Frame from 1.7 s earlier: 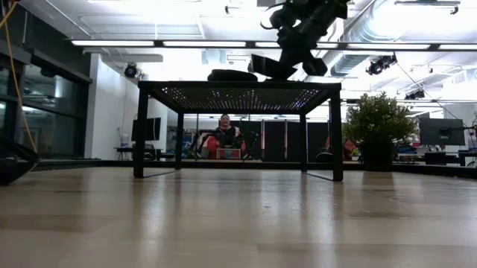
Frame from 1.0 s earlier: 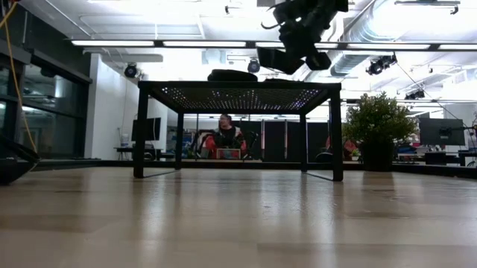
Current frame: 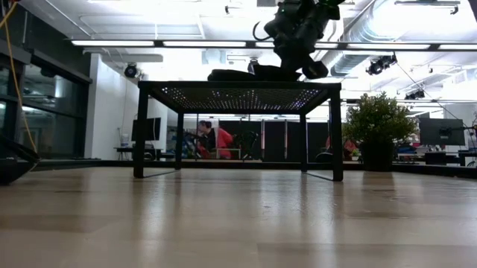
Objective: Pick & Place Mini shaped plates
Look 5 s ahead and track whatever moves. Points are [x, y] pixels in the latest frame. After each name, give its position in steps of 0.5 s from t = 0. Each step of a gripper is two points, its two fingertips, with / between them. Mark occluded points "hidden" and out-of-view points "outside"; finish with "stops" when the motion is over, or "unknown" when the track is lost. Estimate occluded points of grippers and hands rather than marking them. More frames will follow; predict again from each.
robot's left gripper: outside outside outside outside outside [103, 28]/outside [64, 71]/[65, 53] [33, 99]/[26, 87] [10, 133]/[28, 131] outside outside
robot's right gripper: [280, 80]/[280, 80] [281, 80]/[282, 81] [281, 80]/[286, 84] [282, 75]/[288, 81] [292, 46]/[297, 53] outside/[315, 1] outside outside outside outside outside

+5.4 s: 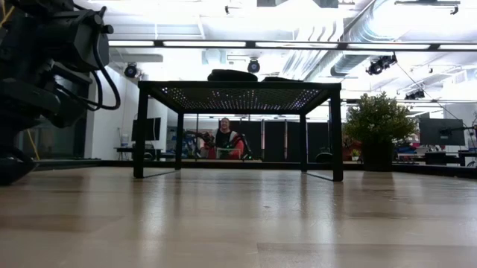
black rounded mini plate: [8, 172] [10, 172] [16, 170] [88, 96] [159, 22] [211, 16] [235, 47] [234, 57] [232, 68] [231, 71] [230, 72]
robot's left gripper: outside outside outside [26, 85]/[26, 85] [142, 16]/[142, 16] [191, 15]/[191, 15] [214, 46]/[214, 46] [213, 61]/[213, 61] [212, 69]/[212, 69] [210, 72]/[210, 72] [211, 74]/[211, 74]

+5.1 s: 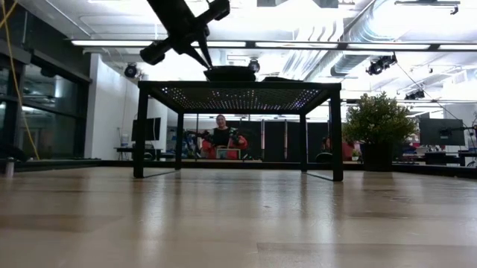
robot's left gripper: [213, 72]/[213, 72] [211, 73]/[213, 72] [211, 74]/[212, 73] [206, 74]/[214, 69] [202, 49]/[215, 39] [173, 31]/[186, 17] [102, 15]/outside outside outside outside outside

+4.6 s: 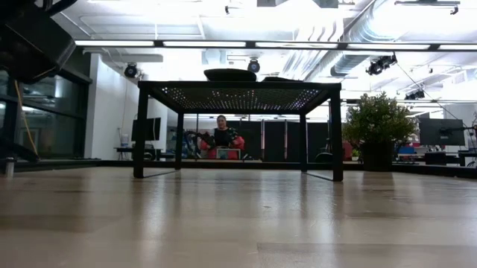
black bat-shaped mini plate: hidden hidden hidden hidden hidden [22, 72] [85, 44] [162, 11] [192, 11] [205, 24] [210, 30]
robot's left gripper: outside outside outside outside outside outside [77, 38]/[77, 38] [157, 9]/[157, 9] [180, 11]/[180, 11] [196, 23]/[196, 23] [197, 26]/[197, 26]

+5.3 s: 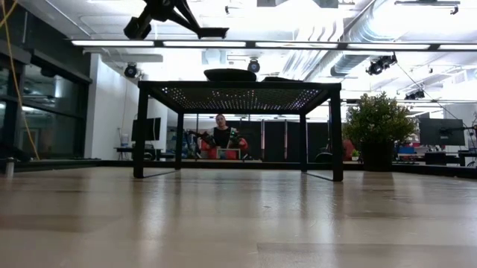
black bat-shaped mini plate: [212, 33] [211, 50] [200, 66] [198, 75] hidden hidden hidden hidden hidden hidden hidden
robot's left gripper: [200, 32]/[200, 32] [200, 48]/[200, 48] [190, 66]/[190, 66] [191, 80]/[191, 80] [189, 85]/[189, 85] [189, 85]/[189, 85] [186, 87]/[191, 83] [182, 75]/[187, 70] [172, 29]/[176, 23] outside [137, 13]/[133, 1]
robot's right gripper: outside outside outside outside outside outside outside outside outside outside [342, 4]/[339, 19]

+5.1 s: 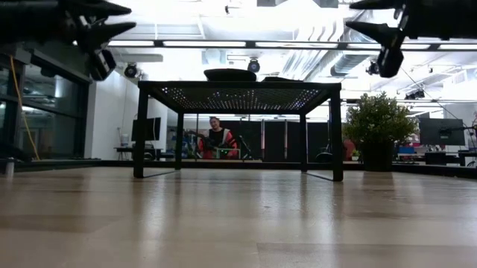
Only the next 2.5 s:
robot's left gripper: [135, 20]/[131, 9] [131, 34]/[127, 23] [134, 39]/[131, 30] [137, 61]/[135, 54] [134, 88]/[133, 82] [134, 89]/[133, 83]
robot's right gripper: [346, 6]/[342, 21] [369, 20]/[365, 34] [368, 46]/[365, 57] [360, 72]/[359, 81] stops

